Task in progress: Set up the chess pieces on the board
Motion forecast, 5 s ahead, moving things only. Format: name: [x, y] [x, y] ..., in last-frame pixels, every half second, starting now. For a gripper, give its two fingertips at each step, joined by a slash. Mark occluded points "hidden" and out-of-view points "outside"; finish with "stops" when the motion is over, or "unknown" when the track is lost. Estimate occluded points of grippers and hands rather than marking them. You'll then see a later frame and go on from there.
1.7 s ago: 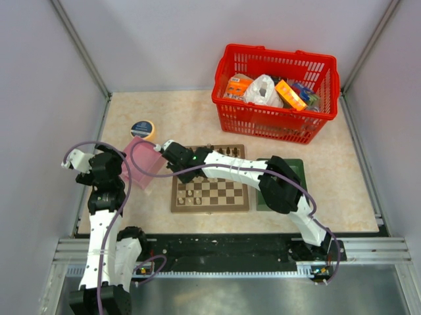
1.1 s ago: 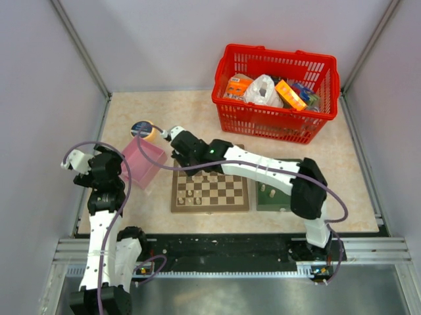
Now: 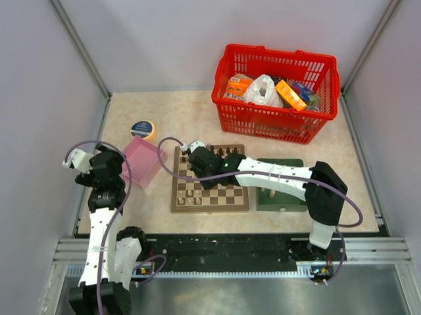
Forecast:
white chess queen: hidden hidden hidden hidden hidden [262, 179] [262, 179] [262, 179] [262, 178] [264, 172] [267, 167]
robot's right gripper: [204, 183]/[205, 182] [204, 188]/[205, 187] [205, 191]/[206, 190] [204, 193]/[209, 189] [222, 176]/[232, 171] [266, 172]/[275, 172] [262, 175]/[270, 175] [260, 177]/[268, 177] [261, 178]/[266, 178] [263, 178]/[266, 178] [267, 163]/[269, 163]

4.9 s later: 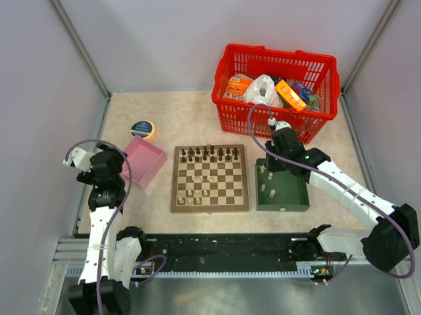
white chess queen: [267, 167] hidden hidden hidden hidden hidden [205, 199] stops
robot's right gripper: [267, 164]/[269, 164] [239, 175]/[241, 174] [212, 197]/[214, 196] [206, 199]/[208, 197] [204, 199]/[207, 197] [204, 199]/[208, 197] [201, 198]/[210, 192] [209, 175]/[219, 170] [193, 177]/[200, 172] [190, 178]/[196, 173] [191, 179]/[196, 175]

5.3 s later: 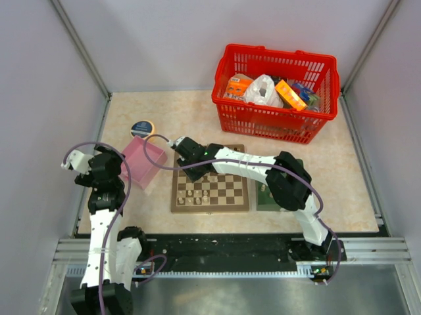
robot's right gripper: [191, 178]/[195, 175] [192, 177]/[194, 176] [201, 167]/[203, 166] [211, 185]/[213, 184] [211, 190]/[213, 189] [211, 191]/[213, 190] [212, 192]/[214, 191] [211, 192]/[215, 189] [225, 169]/[233, 166] [261, 169]/[271, 168] [268, 170]/[277, 170]

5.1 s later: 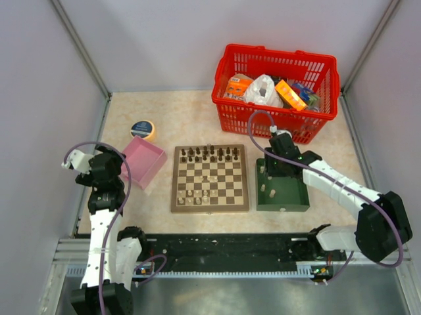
white chess king: [272, 193] [272, 193] [272, 193] [272, 193] [272, 193] [272, 192] [271, 183] [261, 172] hidden hidden hidden
robot's right gripper: [266, 171]/[274, 172] [268, 177]/[276, 177] [270, 175]/[279, 175] [269, 187]/[277, 187] [270, 191]/[276, 191] [270, 192]/[275, 192] [272, 180]/[276, 180] [245, 179]/[248, 178] [215, 197]/[218, 195] stops

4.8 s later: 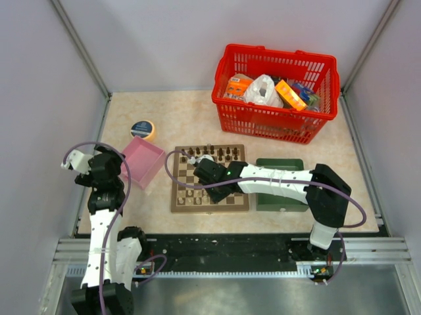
robot's right gripper: [213, 199]/[216, 197] [210, 199]/[214, 196] [209, 186]/[215, 182] [205, 175]/[211, 171] [195, 174]/[201, 171] [197, 178]/[202, 175] [198, 179]/[203, 176] [199, 178]/[201, 176] [204, 174]/[206, 173] [222, 183]/[224, 182] [220, 189]/[222, 187]

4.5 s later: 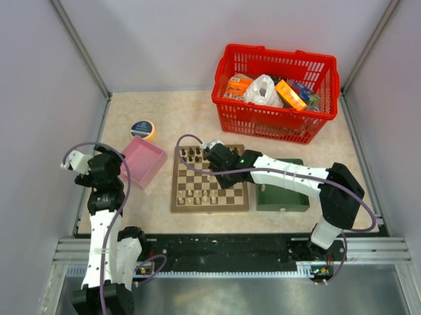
robot's right gripper: [222, 184]/[224, 183] [220, 189]/[222, 188] [221, 191]/[223, 189] [220, 190]/[227, 185] [251, 164]/[263, 162] [264, 169]/[275, 168] [264, 176]/[273, 175] [259, 182]/[267, 181] [261, 184]/[268, 184] stops

